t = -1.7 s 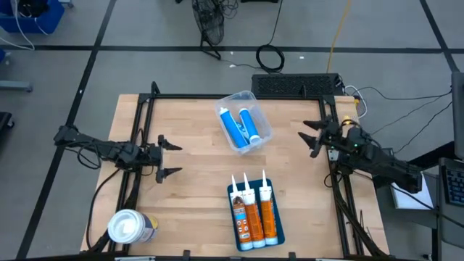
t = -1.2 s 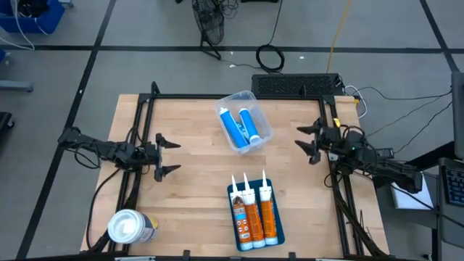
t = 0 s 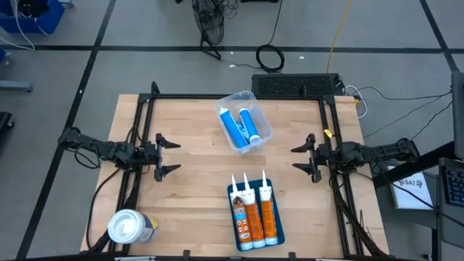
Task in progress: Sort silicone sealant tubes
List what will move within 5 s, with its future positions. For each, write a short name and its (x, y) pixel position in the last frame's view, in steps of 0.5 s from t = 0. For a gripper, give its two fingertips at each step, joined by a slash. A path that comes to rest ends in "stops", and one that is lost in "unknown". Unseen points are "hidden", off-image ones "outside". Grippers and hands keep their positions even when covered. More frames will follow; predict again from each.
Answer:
robot's left gripper: (182, 147)/(182, 166) (183, 147)/(183, 166) (183, 147)/(183, 166) (184, 143)/(185, 162) (184, 139)/(186, 156) stops

